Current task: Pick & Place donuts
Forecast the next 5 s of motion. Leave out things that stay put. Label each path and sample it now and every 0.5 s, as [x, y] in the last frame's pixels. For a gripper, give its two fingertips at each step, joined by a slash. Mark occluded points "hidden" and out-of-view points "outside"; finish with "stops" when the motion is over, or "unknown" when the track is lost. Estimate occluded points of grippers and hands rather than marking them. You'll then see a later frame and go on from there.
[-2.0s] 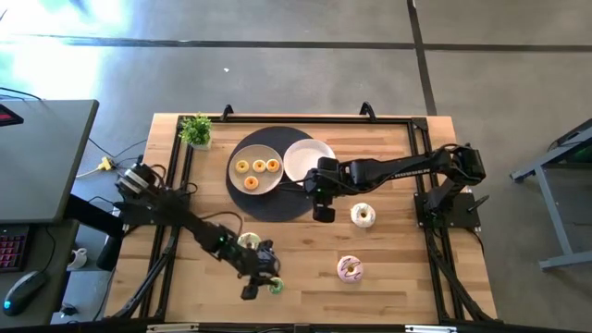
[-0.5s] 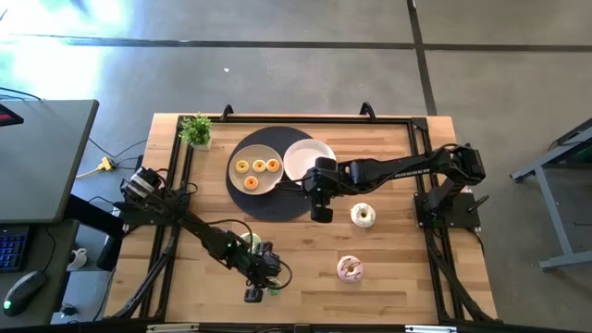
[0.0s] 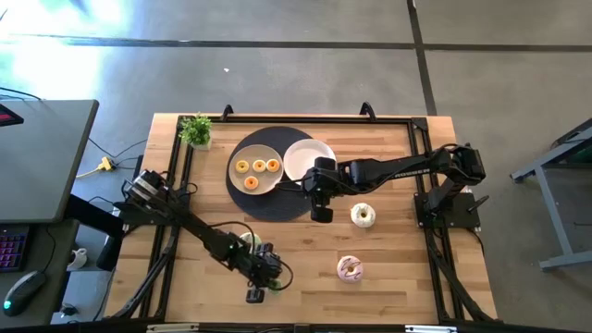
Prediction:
small green donut: [275, 285] hidden hidden hidden hidden hidden hidden [270, 187] stops
white frosted donut: [363, 216] [363, 216] [363, 216] [363, 216] [363, 216] [363, 216] [363, 216] [363, 216] [359, 215] [352, 214] [327, 207]
robot's left gripper: [276, 280]/[276, 284] [266, 233]/[266, 233] [258, 178]/[258, 178] [265, 180]/[266, 180] [267, 180]/[269, 183] [268, 174]/[271, 180] [244, 179]/[247, 186] [240, 194]/[243, 200] [250, 197]/[253, 203] stops
robot's right gripper: [308, 196]/[308, 191] [308, 194]/[308, 189] [299, 190]/[300, 184] [302, 192]/[303, 187] [303, 190]/[303, 185] [303, 190]/[303, 185] [307, 191]/[307, 186] [338, 211]/[339, 206] [364, 223]/[366, 219] [358, 226]/[360, 222] [330, 216]/[330, 215]

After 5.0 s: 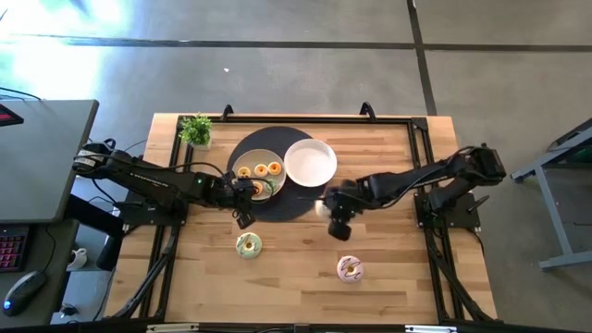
white frosted donut: [327, 207] [324, 146] [325, 148] [327, 150] [326, 153] stops
pink frosted donut: [350, 269] [350, 269] [350, 269] [350, 269] [350, 269] [350, 269] [350, 269] [350, 269] [349, 269] [343, 261] [318, 217]
robot's left gripper: [252, 197]/[255, 203] [253, 197]/[256, 203] [257, 196]/[259, 202] [262, 195]/[264, 202] [263, 195]/[265, 202] [263, 195]/[265, 202] [266, 195]/[268, 202] [266, 195]/[268, 201] [268, 197]/[270, 203] [259, 218]/[259, 224] [255, 223]/[256, 229]
robot's right gripper: [330, 216]/[330, 215] [323, 156]/[324, 155] [323, 156]/[323, 156] [327, 157]/[327, 157] [326, 159]/[328, 156] [319, 171]/[321, 165] [322, 245]/[319, 237] [349, 269]/[346, 258] [351, 269]/[347, 258] [347, 261]/[347, 260] [316, 218]/[316, 217]

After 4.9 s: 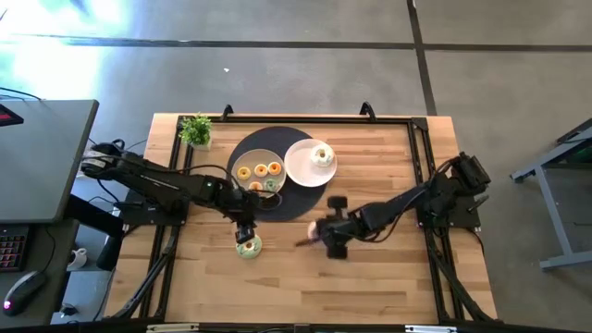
pink frosted donut: [320, 231] [311, 159] [307, 150] [307, 149] [308, 154] [308, 158] [308, 160] stops
robot's left gripper: [255, 220]/[256, 226] [253, 230]/[254, 236] [255, 230]/[256, 236] [255, 230]/[256, 236] [255, 230]/[256, 236] [255, 230]/[256, 236] [256, 230]/[257, 236] [256, 230]/[257, 236] [254, 232]/[255, 238] stops
robot's right gripper: [321, 229]/[321, 228] [314, 158]/[314, 158] [310, 145]/[311, 145] [307, 147]/[309, 144] [306, 150]/[310, 145] [306, 150]/[309, 145] [307, 159]/[309, 152] [303, 155]/[307, 146] [302, 179]/[303, 168] [307, 201]/[309, 190] [307, 214]/[308, 202]

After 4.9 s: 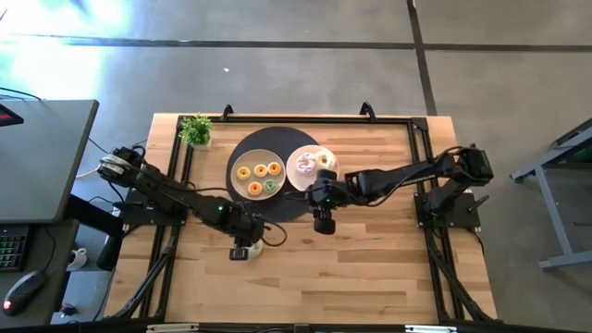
large green frosted donut: [250, 247] [251, 247] [284, 223] [305, 187] [312, 177] stops
robot's left gripper: [253, 233]/[252, 240] [252, 240]/[252, 244] [283, 216]/[283, 217] [307, 176]/[307, 176] [312, 171]/[312, 171] [309, 165]/[311, 170] [306, 164]/[308, 171] [274, 155]/[277, 162] [227, 159]/[230, 166] [219, 166]/[220, 173] [226, 172]/[227, 179]
robot's right gripper: [307, 212]/[308, 201] [316, 218]/[318, 207] [339, 227]/[342, 216] [350, 219]/[353, 208] [352, 214]/[356, 202] [352, 214]/[356, 202] [352, 214]/[356, 202] [352, 207]/[355, 194] [365, 182]/[370, 170] [375, 185]/[375, 173] [387, 183]/[386, 172]

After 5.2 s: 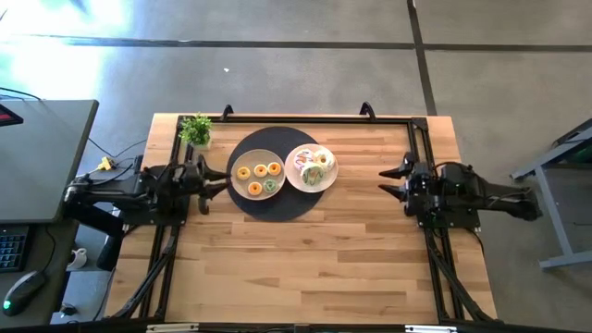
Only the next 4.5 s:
robot's right gripper: [380, 185]/[380, 174] [373, 187]/[373, 177] [372, 192]/[371, 181] stops

